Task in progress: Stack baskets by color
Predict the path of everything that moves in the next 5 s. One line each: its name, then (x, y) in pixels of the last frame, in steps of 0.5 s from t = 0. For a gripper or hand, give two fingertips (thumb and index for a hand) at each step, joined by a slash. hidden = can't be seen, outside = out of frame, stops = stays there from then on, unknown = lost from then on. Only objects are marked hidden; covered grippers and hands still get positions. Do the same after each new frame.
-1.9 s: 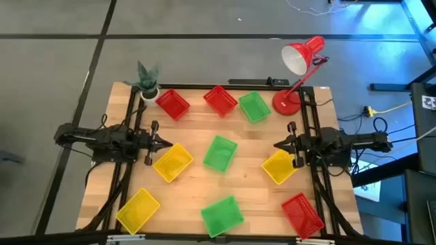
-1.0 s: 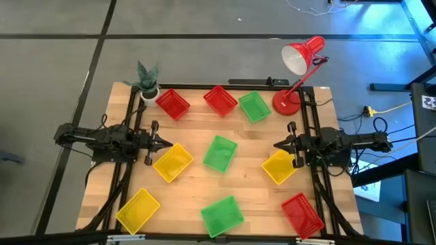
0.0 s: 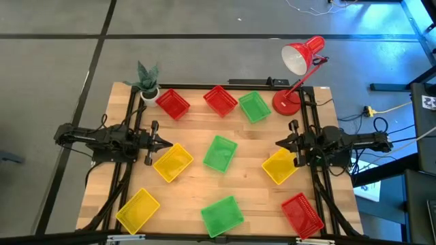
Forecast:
green plastic basket: (220, 154) (220, 154) (220, 154) (220, 154) (220, 154) (220, 154) (220, 154) (221, 153) (232, 147) (240, 125) (252, 105)
robot's left gripper: (173, 146)/(173, 146) (173, 146)/(173, 146) (173, 145)/(173, 145) (169, 139)/(169, 139) (173, 134)/(173, 134) (173, 136)/(173, 136) (173, 138)/(173, 138) (173, 138)/(173, 138) (173, 138)/(173, 138) (172, 142)/(172, 142) (173, 138)/(173, 138)
robot's right gripper: (276, 143)/(276, 143) (273, 128)/(273, 128) (252, 129)/(252, 128) (241, 135)/(244, 129) (234, 139)/(238, 134) (228, 145)/(231, 140) (228, 143)/(231, 137) (228, 145)/(230, 142) (238, 135)/(238, 135) (243, 110)/(243, 110) (254, 90)/(254, 90)

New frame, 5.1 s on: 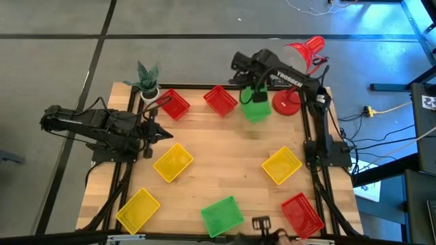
green plastic basket: (255, 101) (262, 102) (260, 106) (257, 109) (254, 110) (253, 110) stops
human hand: (276, 242)/(280, 233) (274, 229)/(274, 219) (269, 224)/(268, 215) (267, 223)/(265, 214) (265, 228)/(263, 219) (266, 230)/(264, 222) (268, 231)/(266, 223) (266, 230)/(263, 222) (261, 229)/(257, 220) (256, 227)/(251, 218) (261, 231)/(256, 223)
robot's right gripper: (256, 86)/(256, 86) (254, 87)/(254, 87) (251, 91)/(251, 91) (252, 93)/(252, 92) (249, 93)/(248, 92) (250, 94)/(249, 94) (246, 94)/(246, 93) (246, 94)/(244, 92) (241, 94)/(239, 92) (236, 98)/(235, 95) (237, 98)/(235, 95)

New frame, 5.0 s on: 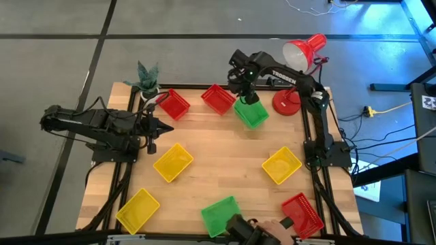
human hand: (261, 231)/(256, 223) (263, 232)/(258, 224) (262, 232)/(258, 224) (263, 233)/(258, 226) (264, 233)/(260, 226) (263, 233)/(257, 225) (264, 234)/(259, 227) (266, 239)/(263, 233) (269, 244)/(267, 240) outside outside
robot's left gripper: (174, 129)/(174, 129) (174, 129)/(174, 129) (174, 129)/(174, 129) (174, 129)/(174, 129) (174, 129)/(174, 129) (174, 129)/(174, 129) (174, 129)/(174, 129) (174, 129)/(174, 129) (174, 129)/(174, 129) (173, 142)/(173, 142) (171, 147)/(171, 147)
robot's right gripper: (237, 98)/(235, 95) (239, 102)/(237, 99) (238, 104)/(237, 101) (241, 101)/(241, 101) (241, 103)/(240, 103) (242, 105)/(241, 104) (242, 104)/(242, 103) (241, 105)/(240, 102) (243, 106)/(242, 103) (233, 126)/(231, 122) (237, 162)/(235, 158)

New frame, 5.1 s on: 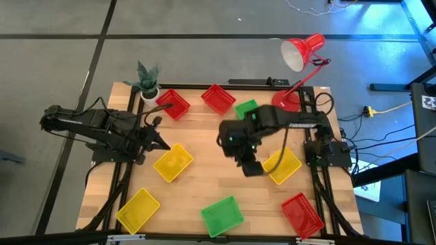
green plastic basket: (222, 216) (222, 216) (222, 216) (222, 216) (222, 216) (221, 196) (219, 171) (217, 147) (227, 119) (246, 108) (248, 107)
robot's left gripper: (170, 149)/(170, 149) (167, 145)/(167, 145) (164, 148)/(164, 148) (163, 149)/(163, 149) (163, 149)/(163, 149) (163, 149)/(163, 149) (163, 149)/(163, 149) (160, 149)/(160, 149) (160, 148)/(160, 148) (164, 139)/(164, 139) (165, 137)/(165, 137)
robot's right gripper: (239, 168)/(237, 163) (235, 187)/(233, 183) (224, 202)/(222, 197) (224, 202)/(222, 197) (225, 202)/(223, 198) (219, 200)/(219, 199) (213, 188)/(213, 188) (233, 150)/(233, 150) (241, 122)/(241, 122) (262, 110)/(262, 110) (260, 108)/(260, 108)

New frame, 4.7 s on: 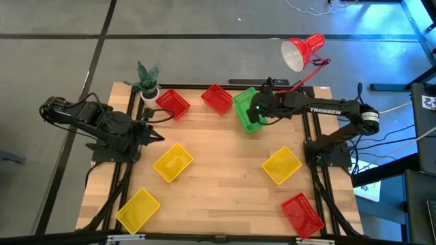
green plastic basket: (249, 106) (248, 108) (247, 109) (249, 112) (250, 114) (250, 114) (249, 114) (248, 114) (247, 114) stops
robot's right gripper: (262, 108)/(262, 108) (261, 110)/(261, 110) (259, 110)/(259, 110) (262, 112)/(262, 112) (260, 114)/(262, 113) (256, 110)/(259, 108) (258, 107)/(260, 107) (257, 106)/(258, 106) (257, 109)/(257, 109) (252, 108)/(253, 108) (250, 109)/(254, 107)

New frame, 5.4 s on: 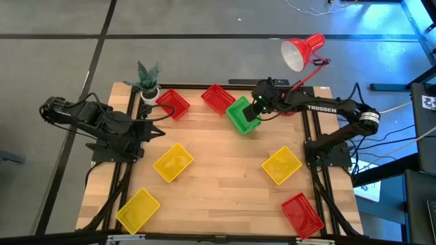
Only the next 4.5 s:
robot's right gripper: (249, 108)/(253, 106) (249, 102)/(253, 99) (250, 109)/(254, 106) (247, 109)/(251, 106) (248, 103)/(252, 100) (249, 109)/(253, 106) (245, 103)/(250, 99) (241, 110)/(245, 106) (233, 110)/(237, 107) (229, 117)/(231, 114)

